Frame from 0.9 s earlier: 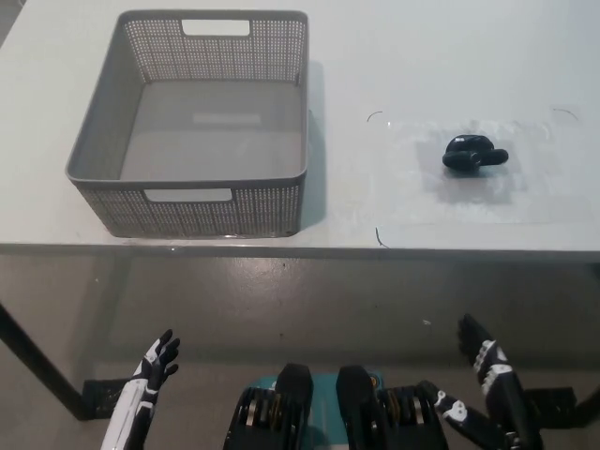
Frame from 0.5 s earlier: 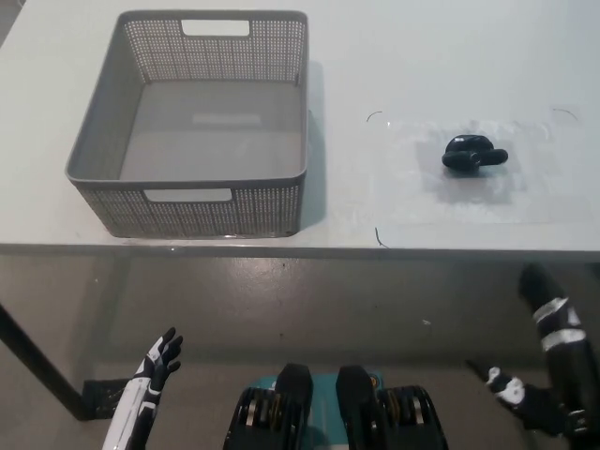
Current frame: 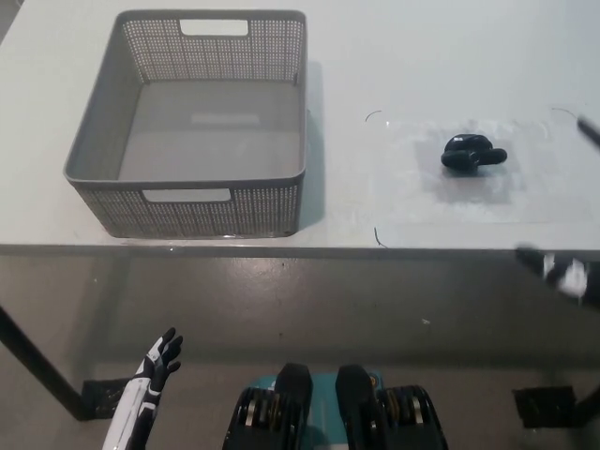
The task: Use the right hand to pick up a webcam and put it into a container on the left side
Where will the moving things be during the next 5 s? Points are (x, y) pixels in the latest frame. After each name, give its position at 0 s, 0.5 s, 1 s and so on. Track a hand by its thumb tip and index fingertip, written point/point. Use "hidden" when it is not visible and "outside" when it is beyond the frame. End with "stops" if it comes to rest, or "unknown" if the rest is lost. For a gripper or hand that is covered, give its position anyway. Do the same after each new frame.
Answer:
black webcam with bundled cable: (475, 153) (475, 153) (475, 153) (475, 153) (475, 153) (475, 153) (476, 153) (477, 153) (475, 143) (470, 76) hidden
left robot hand: (160, 357)/(173, 328) (160, 360)/(173, 331) (162, 361)/(176, 332) (164, 362)/(178, 332) (163, 361)/(178, 332) (163, 361)/(177, 331) (163, 358)/(177, 328) (162, 353)/(177, 324) (160, 348)/(175, 319) (158, 345)/(173, 316) (158, 344)/(173, 315)
right robot hand: (517, 251)/(579, 121) (471, 104)/(524, 35) (454, 70)/(482, 12) (457, 114)/(470, 50) (450, 139)/(462, 76) (446, 158)/(458, 98) (453, 184)/(464, 133) (465, 179)/(470, 136) (472, 166)/(473, 129) (469, 98)/(472, 61) outside

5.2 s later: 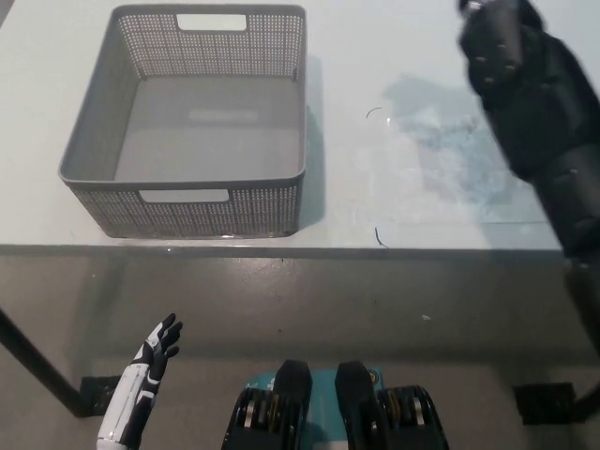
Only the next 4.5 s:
black webcam with bundled cable: hidden hidden (149, 36) (178, 93) (204, 147) (240, 149) (249, 149) stops
left robot hand: (158, 343)/(173, 314) (161, 342)/(176, 313) (163, 340)/(178, 311) (169, 333)/(185, 304) (174, 330)/(191, 301) (176, 331)/(193, 302) (178, 333)/(195, 304) (178, 335)/(196, 306) (178, 336)/(195, 307) (170, 347)/(188, 318)
right robot hand: outside (209, 8)/(203, 2) (159, 65)/(156, 20) (180, 113)/(177, 65) (171, 121)/(186, 55) (165, 80)/(204, 12) (227, 18)/(286, 0) (310, 51)/(380, 0) (407, 285)/(454, 177) (404, 389)/(446, 304)

